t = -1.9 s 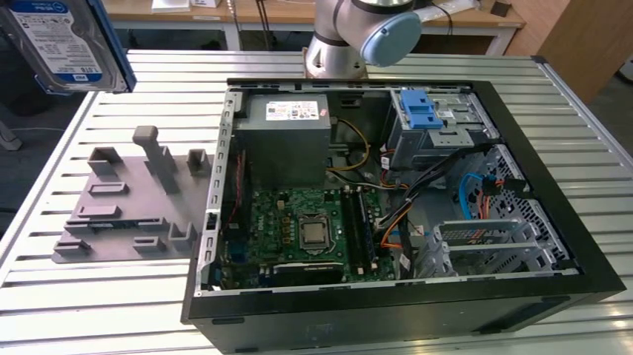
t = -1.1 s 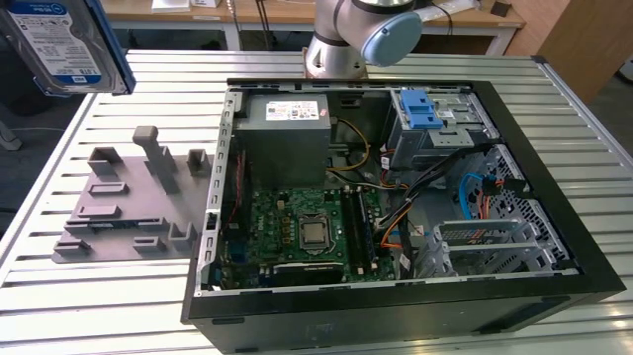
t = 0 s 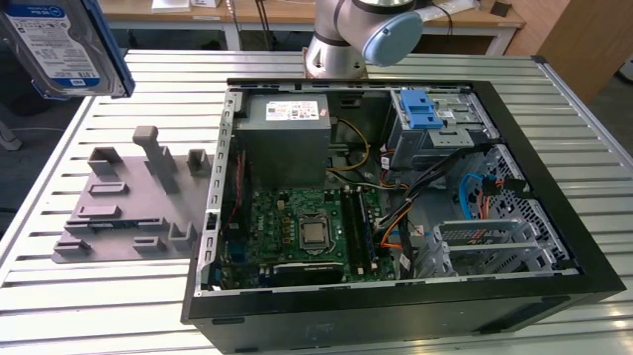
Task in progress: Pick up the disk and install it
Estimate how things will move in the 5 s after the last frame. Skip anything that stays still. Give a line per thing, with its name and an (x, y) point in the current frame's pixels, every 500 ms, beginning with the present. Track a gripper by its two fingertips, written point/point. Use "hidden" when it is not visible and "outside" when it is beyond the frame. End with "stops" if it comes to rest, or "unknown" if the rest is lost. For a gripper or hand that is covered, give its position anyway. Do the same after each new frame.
hard disk in blue caddy: (59, 35) (64, 36) (68, 38) (69, 40) (70, 43) (72, 46) (78, 48) (87, 49) (95, 50) (101, 51) (105, 53)
gripper: (18, 5)/(4, 16) (22, 5)/(8, 16) (29, 6)/(15, 17) (28, 8)/(15, 19) (25, 11)/(11, 23) (23, 15)/(9, 27) (33, 16)/(19, 28) (44, 17)/(31, 29) (53, 18)/(40, 30) (59, 19)/(46, 31) (63, 20)/(50, 33)

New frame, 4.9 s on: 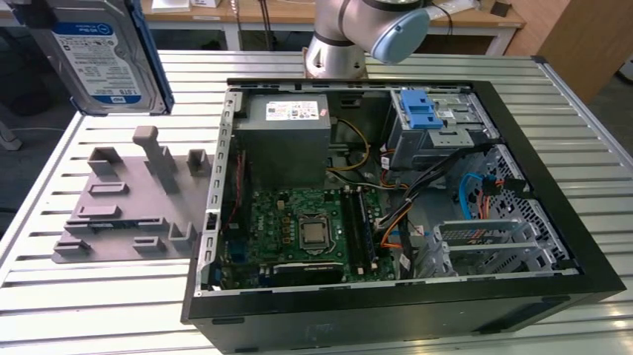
hard disk in blue caddy: (105, 52) (105, 55) (106, 58) (108, 59) (115, 60) (124, 61) (133, 61) (143, 61) (149, 64) (158, 66) (170, 67)
gripper: (62, 20)/(49, 32) (64, 23)/(52, 35) (62, 26)/(50, 39) (63, 27)/(50, 40) (71, 28)/(59, 41) (81, 29)/(70, 42) (91, 29)/(80, 42) (102, 29)/(91, 42) (107, 31)/(97, 45) (116, 34)/(106, 47) (130, 35)/(122, 49)

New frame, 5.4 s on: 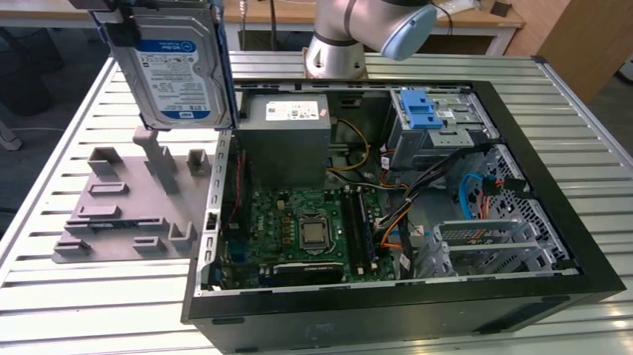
hard disk in blue caddy: (178, 68) (182, 68) (186, 68) (190, 68) (197, 68) (203, 68) (209, 68) (211, 69) (214, 69) (219, 70) (224, 71)
gripper: (140, 36)/(132, 49) (145, 36)/(137, 49) (150, 36)/(142, 49) (154, 36)/(147, 49) (162, 36)/(155, 49) (170, 36)/(163, 50) (175, 37)/(169, 50) (175, 37)/(170, 50) (176, 39)/(172, 52) (183, 41)/(179, 54) (189, 41)/(185, 55)

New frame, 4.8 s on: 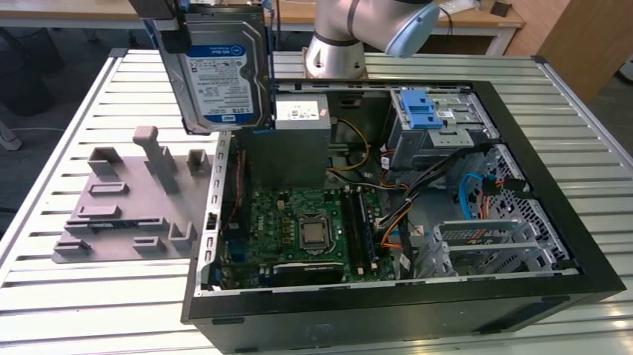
hard disk in blue caddy: (222, 71) (227, 71) (233, 72) (238, 72) (245, 72) (253, 73) (259, 74) (262, 76) (269, 77) (276, 77) (285, 77)
gripper: (187, 41)/(183, 55) (192, 42)/(188, 55) (197, 42)/(193, 56) (204, 42)/(200, 56) (211, 42)/(208, 56) (221, 42)/(218, 56) (226, 45)/(224, 59) (229, 47)/(227, 61) (237, 48)/(235, 62) (246, 48)/(245, 62) (256, 48)/(255, 62)

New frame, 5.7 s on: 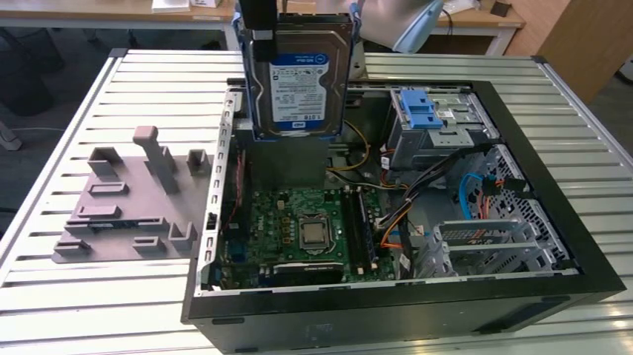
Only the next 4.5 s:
hard disk in blue caddy: (298, 78) (301, 78) (309, 79) (319, 79) (331, 79) (340, 79) (347, 80) (350, 83) (353, 87) (356, 93)
gripper: (267, 48)/(267, 62) (271, 49)/(270, 63) (279, 49)/(279, 63) (291, 49)/(291, 63) (301, 50)/(303, 63) (310, 50)/(311, 64) (317, 50)/(319, 64) (323, 51)/(325, 65) (325, 55)/(327, 69) (326, 62)/(328, 77)

